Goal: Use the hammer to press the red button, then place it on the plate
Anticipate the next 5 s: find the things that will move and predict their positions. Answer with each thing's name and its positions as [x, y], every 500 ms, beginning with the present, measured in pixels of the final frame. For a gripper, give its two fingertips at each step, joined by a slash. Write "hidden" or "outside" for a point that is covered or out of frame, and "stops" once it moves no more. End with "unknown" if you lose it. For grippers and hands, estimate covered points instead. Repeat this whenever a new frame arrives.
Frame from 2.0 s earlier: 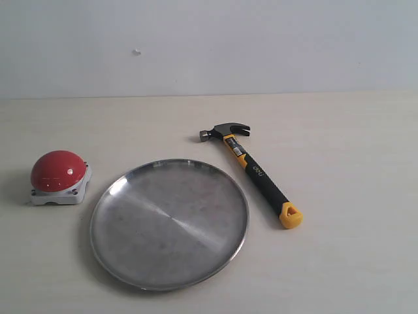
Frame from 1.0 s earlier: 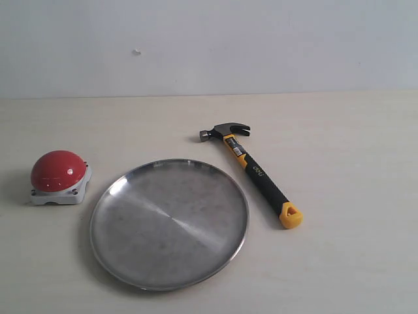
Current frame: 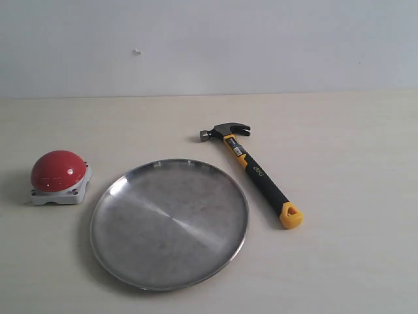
black and yellow claw hammer: [253, 171] [253, 171] [253, 171] [253, 171] [253, 171] [253, 171] [253, 171] [253, 169] [255, 147] [256, 95] [250, 85]
robot's right gripper: outside outside [379, 48]/[379, 48] [314, 57]/[314, 57] [270, 97]/[270, 97] [230, 130]/[230, 130] [222, 142]/[245, 136] [229, 149]/[242, 145] [227, 120]/[240, 116] [241, 48]/[257, 43] [230, 40]/[248, 36]

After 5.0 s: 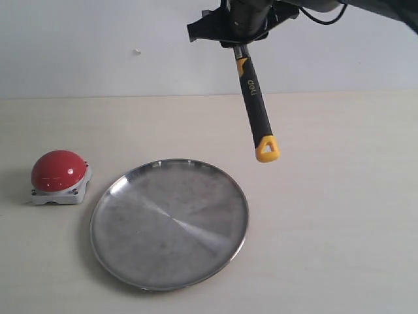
black and yellow claw hammer: [250, 85] [253, 99] [243, 118] [246, 111] [240, 97] [229, 90] [234, 90] [242, 91] [238, 87] [231, 86] [227, 86]
robot's left gripper: outside outside outside outside outside [184, 123]/[206, 134] [218, 125]/[246, 144] [216, 122]/[245, 138] [230, 122]/[264, 135] [240, 127]/[257, 133] [237, 129]/[250, 134]
robot's right gripper: [230, 40]/[248, 36] [230, 50]/[249, 48] [216, 65]/[235, 62] [222, 59]/[242, 55] [217, 46]/[237, 42] [206, 24]/[226, 25] [213, 35]/[232, 36] [218, 29]/[237, 30] [217, 19]/[237, 21] [215, 18]/[234, 22] [213, 28]/[232, 28]

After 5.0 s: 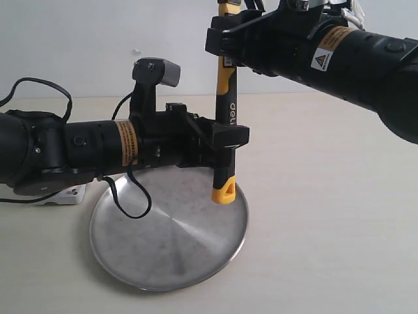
black and yellow claw hammer: [227, 86] [214, 73] [142, 51] [135, 52] [147, 47] [144, 32] [143, 27] [142, 22] [140, 18] [151, 25] [162, 31]
robot's left gripper: [237, 129]/[250, 134] [216, 106]/[227, 109] [149, 81]/[155, 80] [140, 84]/[146, 84] [150, 83]/[156, 84] [150, 55]/[156, 57] [155, 54]/[160, 57] [153, 50]/[159, 52] [153, 47]/[159, 49] [149, 47]/[158, 49] [150, 49]/[164, 58]
robot's right gripper: [213, 28]/[232, 28] [212, 58]/[256, 48] [174, 80]/[209, 52] [181, 87]/[193, 84] [157, 68]/[169, 60] [155, 45]/[168, 39] [118, 20]/[132, 14] [117, 12]/[128, 10] [113, 9]/[122, 9] [114, 16]/[124, 17] [134, 20]/[144, 18]

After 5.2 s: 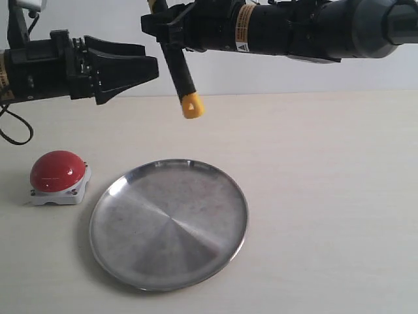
black and yellow claw hammer: [166, 34] [164, 49] [168, 75] [170, 109] [142, 150] [136, 136] [138, 133] [137, 136] [133, 136] stops
robot's left gripper: [146, 54]/[157, 67] [44, 54]/[44, 53] outside outside outside outside outside outside outside outside outside
robot's right gripper: [143, 22]/[153, 21] [150, 42]/[160, 37] [150, 74]/[159, 69] [157, 102]/[165, 96] [124, 154]/[134, 144] [115, 136]/[128, 127] [117, 132]/[130, 123] [117, 135]/[130, 127] [114, 137]/[126, 127] stops

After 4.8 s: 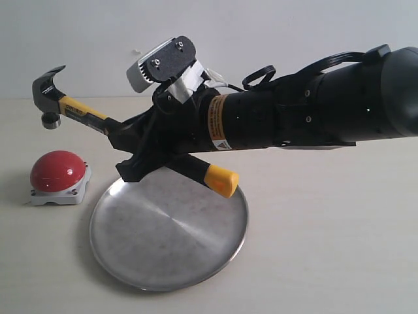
black and yellow claw hammer: [131, 135] [129, 137] [111, 140] [101, 127] [91, 120] [102, 119] [161, 152] [172, 183] [187, 198] [187, 204] [187, 209]
robot's right gripper: [112, 137]/[124, 127] [112, 140]/[123, 129] [96, 140]/[107, 132] [83, 122]/[96, 115] [90, 179]/[101, 170] [72, 86]/[87, 79] [153, 153]/[167, 149] [139, 160]/[153, 156] [167, 184]/[180, 182] [169, 186]/[181, 186] [171, 191]/[183, 194]

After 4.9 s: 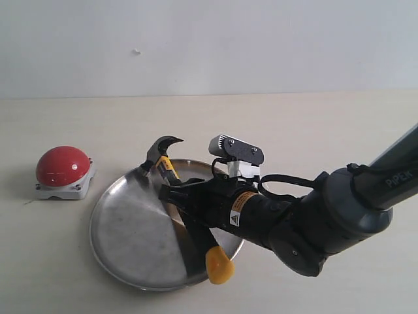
black and yellow claw hammer: [187, 208] [186, 211] [174, 237] stops
robot's right gripper: [170, 189]/[182, 191] [171, 191]/[184, 195] [158, 180]/[187, 187] [210, 156]/[211, 156] [257, 158]/[257, 158] [351, 142]/[352, 142] outside stops

